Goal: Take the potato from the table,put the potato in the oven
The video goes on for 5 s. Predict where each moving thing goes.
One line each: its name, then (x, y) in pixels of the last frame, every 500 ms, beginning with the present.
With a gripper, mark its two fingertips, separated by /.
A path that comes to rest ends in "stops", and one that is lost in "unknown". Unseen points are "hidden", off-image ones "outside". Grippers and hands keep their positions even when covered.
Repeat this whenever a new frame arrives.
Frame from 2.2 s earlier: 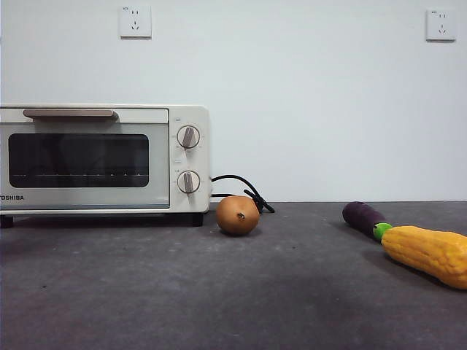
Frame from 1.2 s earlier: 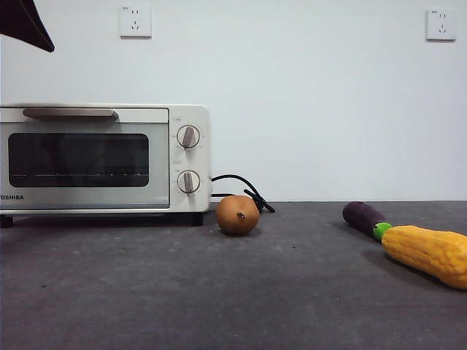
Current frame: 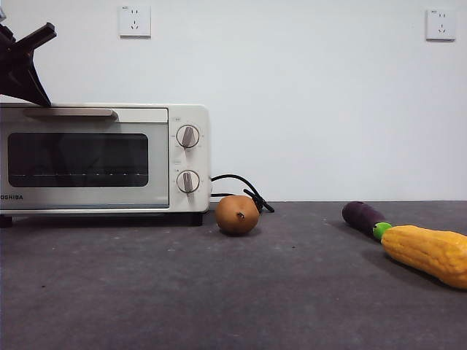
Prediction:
oven door with glass window: (83, 158) (83, 158) (82, 161) (80, 172) (78, 198) (77, 211) stops
left gripper: (47, 108)/(51, 106) (40, 112)/(44, 110) (30, 122)/(34, 120) (18, 153)/(23, 151) (7, 208)/(12, 206) (13, 177)/(19, 175) (32, 86)/(39, 83) outside outside outside outside
right gripper: outside outside outside outside outside outside outside outside (236, 19)/(272, 39) (204, 152)/(262, 158) (210, 200)/(264, 204)

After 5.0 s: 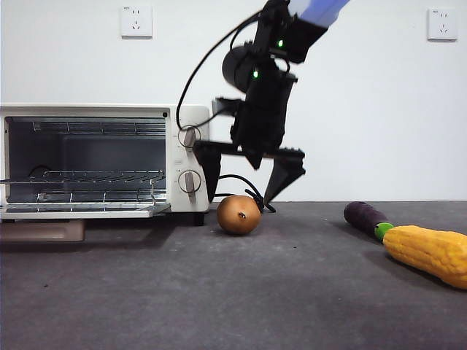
brown potato: (237, 215) (239, 212) (187, 102) (93, 82) (92, 116) (102, 130) (106, 142) (107, 157) (106, 159) (103, 160) (101, 161)
right gripper: (210, 202)/(264, 206) (220, 210)/(260, 210) (167, 92)/(212, 104) (69, 74)/(120, 89) (69, 111)/(116, 122) (81, 128)/(123, 138) (86, 141)/(126, 150) (87, 158)/(127, 165) (78, 161)/(130, 171) (73, 142)/(138, 155) (87, 96)/(135, 103)

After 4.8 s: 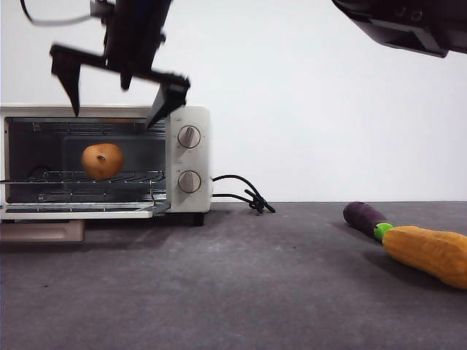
brown potato: (101, 161) (101, 161) (101, 161) (101, 161) (101, 161) (101, 161) (101, 161) (101, 161) (105, 155) (109, 151) (117, 155)
oven door with glass window: (77, 214) (77, 214) (77, 214) (77, 214) (77, 214) (77, 214) (77, 214) (77, 214) (78, 193) (81, 172) (83, 162)
right gripper: (77, 117)/(147, 128) (100, 71)/(122, 74) outside outside outside outside outside outside outside outside outside

